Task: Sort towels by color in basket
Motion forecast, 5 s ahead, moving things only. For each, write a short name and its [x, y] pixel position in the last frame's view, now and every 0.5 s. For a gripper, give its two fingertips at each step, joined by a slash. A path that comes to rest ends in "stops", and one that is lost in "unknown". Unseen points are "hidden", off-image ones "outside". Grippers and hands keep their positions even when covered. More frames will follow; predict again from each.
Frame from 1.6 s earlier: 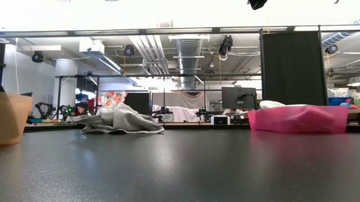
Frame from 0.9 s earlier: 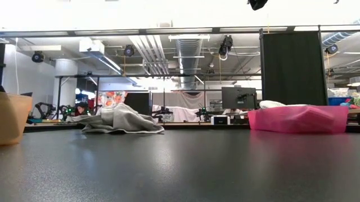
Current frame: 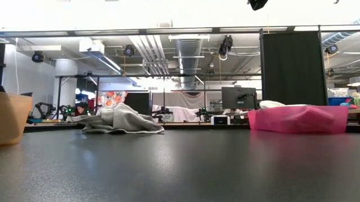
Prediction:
left gripper: outside outside outside outside outside outside [101, 20]/[107, 16] [123, 56]/[126, 53] [128, 85]/[130, 84] [123, 105]/[125, 104] [120, 115]/[123, 114]
right gripper: outside outside outside outside outside [221, 1]/[222, 3] [245, 42]/[247, 45] [237, 48]/[239, 54] [236, 50]/[240, 56] [233, 48]/[238, 54] [230, 45]/[236, 51]

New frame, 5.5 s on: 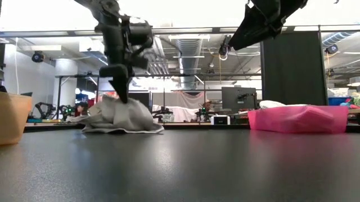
gray towel: [120, 116] [134, 99] [151, 84] [159, 88] [161, 92] [173, 91] [193, 86] [206, 81] [213, 79] [217, 80] [221, 81]
left gripper: [124, 103]/[126, 102] [136, 54]/[138, 53] [148, 10]/[150, 7] [160, 6]/[161, 4] [167, 8]/[168, 6] [163, 16]/[166, 14] [158, 23]/[163, 19] [168, 12]/[170, 9] [180, 22]/[179, 22] [193, 45]/[189, 49] [206, 69]/[200, 77]
right gripper: [228, 45]/[235, 50] [216, 29]/[223, 35] [204, 13]/[212, 20] [185, 21]/[196, 32] [170, 41]/[179, 51] [173, 44]/[176, 47] [187, 18]/[190, 20] [203, 13]/[206, 15] [211, 10]/[213, 12] [212, 8]/[214, 10] [213, 6]/[215, 9]

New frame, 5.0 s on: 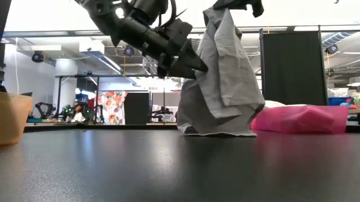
gray towel: [221, 81] [220, 82] [207, 76] [194, 69] [220, 75] [214, 78] [213, 80] [214, 79] [216, 79] [211, 73] [198, 58]
left gripper: [207, 70]/[200, 79] [208, 67]/[206, 70] [168, 25]/[166, 27] [142, 18]/[140, 20] [149, 34]/[144, 38] [171, 19]/[169, 30] [189, 11]/[188, 27] [198, 9]/[196, 26] [206, 11]/[202, 27] [207, 10]/[201, 20] [196, 0]/[194, 4]
right gripper: [213, 6]/[215, 8] [214, 9]/[216, 11] [217, 20]/[219, 23] [218, 0]/[220, 3] outside outside outside outside outside outside outside

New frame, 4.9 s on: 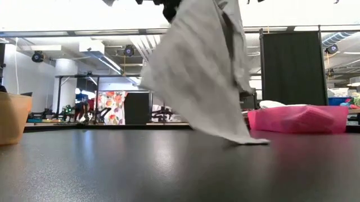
gray towel: [202, 65] [184, 39] [188, 42] [191, 45] [195, 48] [208, 54] [213, 54] [208, 45] [203, 35] [196, 27] [190, 34]
left gripper: [196, 0]/[194, 4] outside outside outside [194, 0]/[194, 0] [195, 0]/[194, 0] [194, 0]/[193, 0] [191, 0]/[190, 0] [188, 0]/[187, 0] [182, 0]/[182, 0] [181, 7]/[180, 8]
right gripper: outside outside outside outside [187, 0]/[189, 0] [193, 1]/[195, 2] [200, 1]/[201, 3] [206, 1]/[208, 3] [213, 0]/[214, 2] [222, 1]/[224, 8] [219, 5]/[223, 15]

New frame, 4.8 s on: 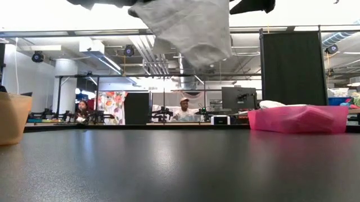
gray towel: [191, 24] [189, 50] [189, 48] [197, 45] [211, 50] [211, 60] [213, 64] [213, 60] [209, 44] [206, 42] [220, 43]
left gripper: [177, 0]/[177, 0] [186, 17]/[184, 19] [190, 9]/[189, 11] [185, 21]/[181, 24] [182, 35]/[177, 39] [196, 19]/[195, 27] [207, 30]/[207, 36] [213, 39]/[211, 41] [208, 22]/[207, 25] [214, 12]/[213, 15] [204, 33]/[204, 39]
right gripper: [226, 0]/[229, 12] [209, 13]/[214, 18] [194, 31]/[199, 31] [201, 31]/[204, 32] [215, 36]/[218, 38] [214, 44]/[217, 46] [212, 46]/[215, 48] [213, 41]/[216, 44] [223, 31]/[231, 37] [203, 38]/[207, 41] [214, 42]/[217, 45]

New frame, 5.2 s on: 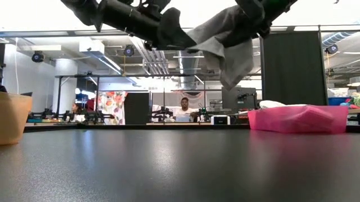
gray towel: [227, 44] [253, 60] [278, 76] [290, 88] [291, 98] [289, 108] [290, 108] [287, 104] [285, 102] [285, 103] [285, 108]
left gripper: [198, 44]/[199, 51] [195, 48]/[195, 53] [193, 52]/[191, 56] [191, 48]/[189, 51] [176, 37]/[172, 42] [154, 22]/[147, 30] stops
right gripper: [222, 44]/[224, 46] [250, 59]/[253, 61] [277, 74]/[281, 75] [290, 86]/[293, 86] [289, 97]/[292, 97] [282, 108]/[285, 108] [283, 108]/[286, 108] [279, 101]/[290, 98] [277, 90]/[287, 87] [275, 78]/[279, 78] [272, 103]/[276, 103]

